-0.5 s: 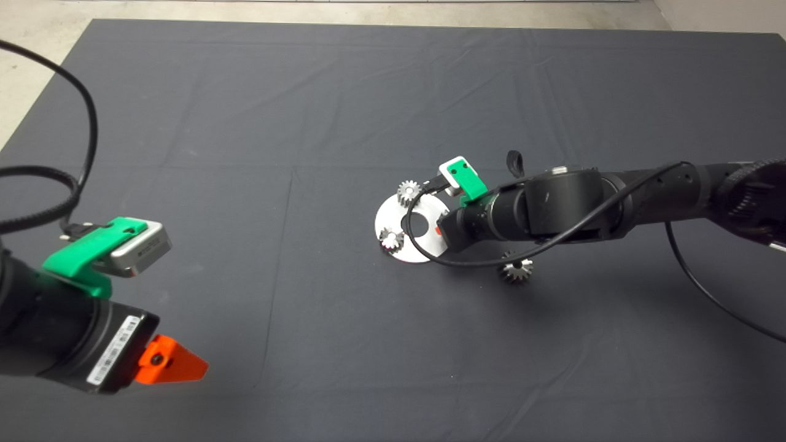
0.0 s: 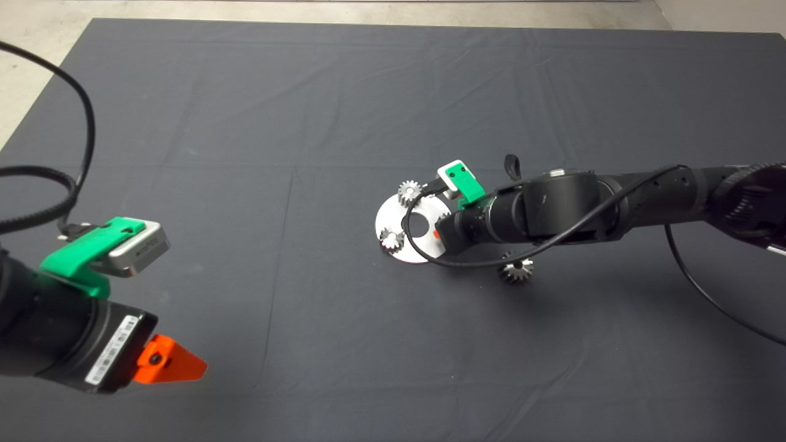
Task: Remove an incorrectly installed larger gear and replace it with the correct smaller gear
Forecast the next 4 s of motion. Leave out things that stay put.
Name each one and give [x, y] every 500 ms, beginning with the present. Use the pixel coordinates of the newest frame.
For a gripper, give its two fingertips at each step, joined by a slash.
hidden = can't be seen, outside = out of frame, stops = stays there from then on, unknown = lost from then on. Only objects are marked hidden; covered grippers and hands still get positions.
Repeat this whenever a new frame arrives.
robot's left gripper: [124, 348]/[205, 368] [124, 348]/[205, 368] [124, 348]/[204, 368] [124, 348]/[204, 368] [119, 349]/[201, 367] [113, 352]/[195, 369] [125, 352]/[204, 372] [139, 351]/[214, 375] [149, 354]/[223, 381]
robot's right gripper: [440, 232]/[456, 223] [439, 232]/[456, 223] [440, 232]/[457, 223] [438, 232]/[459, 221] [451, 208]/[477, 193] [528, 286]/[560, 267] [612, 331]/[659, 309] [634, 345]/[690, 319] [629, 348]/[690, 318]

